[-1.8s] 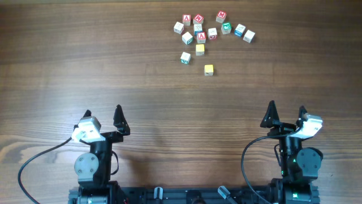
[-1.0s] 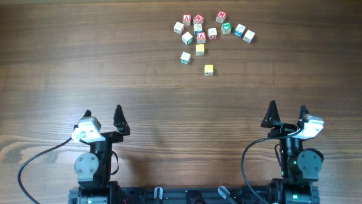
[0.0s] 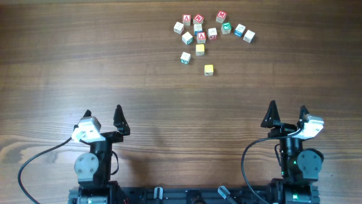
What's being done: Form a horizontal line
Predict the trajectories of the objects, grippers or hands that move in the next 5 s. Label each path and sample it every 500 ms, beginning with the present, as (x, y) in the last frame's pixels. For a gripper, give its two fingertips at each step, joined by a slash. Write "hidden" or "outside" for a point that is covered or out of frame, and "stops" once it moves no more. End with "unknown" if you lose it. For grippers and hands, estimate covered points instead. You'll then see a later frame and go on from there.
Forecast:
robot's left gripper: (86, 112)/(117, 107) (86, 112)/(117, 107) (85, 102)/(118, 102) (95, 76)/(127, 79) (137, 75)/(157, 78) (143, 30)/(170, 30) (163, 22)/(188, 21) (168, 23)/(191, 26) (168, 24)/(188, 28) (178, 26)/(186, 28) (170, 10)/(179, 12)

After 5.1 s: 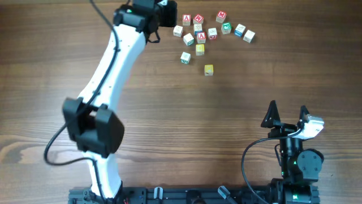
robot's left gripper: (166, 8)/(175, 9) (170, 35)/(184, 35) (161, 12)/(185, 14) (169, 28)/(185, 30) (172, 32)/(177, 33) (167, 36)/(174, 35) (187, 88)/(193, 87) (181, 80)/(187, 79) (195, 91)/(202, 92) (191, 86)/(198, 87) (183, 85)/(189, 84)

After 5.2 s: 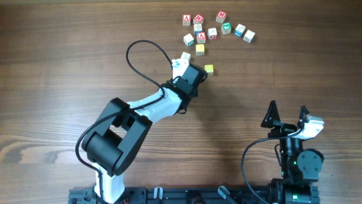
robot's left gripper: (181, 83)/(188, 83) (179, 81)/(185, 80) (178, 81)/(188, 81) (180, 81)/(186, 81) (178, 80)/(190, 81) (164, 83)/(191, 86) (105, 94)/(140, 87) (105, 109)/(140, 104) (108, 111)/(143, 106) (102, 124)/(137, 120) (102, 124)/(137, 120)
robot's right gripper: (273, 101)/(301, 106) (273, 101)/(301, 106) (273, 101)/(301, 106) (273, 101)/(301, 106) (273, 101)/(301, 106) (273, 101)/(301, 106) (273, 101)/(301, 106) (258, 104)/(263, 106) (232, 71)/(255, 75) (202, 71)/(226, 68) (206, 70)/(214, 69)

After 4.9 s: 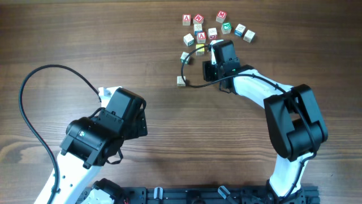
white block with red side: (212, 34) (212, 34) (212, 34) (212, 34) (212, 34) (212, 34) hidden hidden hidden hidden (209, 81)
robot's right gripper: (204, 68)/(217, 66) (201, 80)/(207, 80) (193, 84)/(199, 83) (188, 83)/(200, 81) (198, 74)/(224, 71) (209, 31)/(234, 30) (205, 30)/(218, 32) (213, 37)/(218, 37) (233, 45)/(240, 45) (215, 80)/(220, 80) (207, 79)/(213, 78)

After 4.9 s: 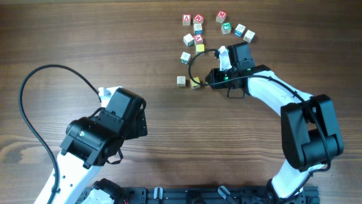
robot's right gripper: (208, 79)/(213, 79) (206, 77)/(213, 76) (211, 75)/(221, 75) (212, 63)/(212, 63) (208, 72)/(208, 72) (208, 75)/(208, 75) (220, 73)/(220, 73) (214, 75)/(214, 75) (211, 81)/(211, 81) (209, 81)/(210, 81) (214, 75)/(214, 75)

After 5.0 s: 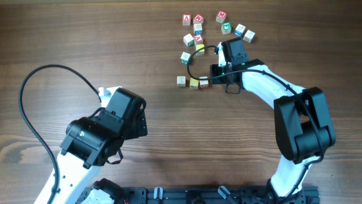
robot's right gripper: (214, 75)/(214, 75) (209, 82)/(209, 82) (209, 81)/(209, 81) (206, 82)/(206, 82) (206, 83)/(206, 83) (205, 85)/(205, 85) (204, 85)/(204, 85) (203, 84)/(203, 84) (203, 84)/(203, 84) (204, 90)/(204, 90) (191, 96)/(191, 96)

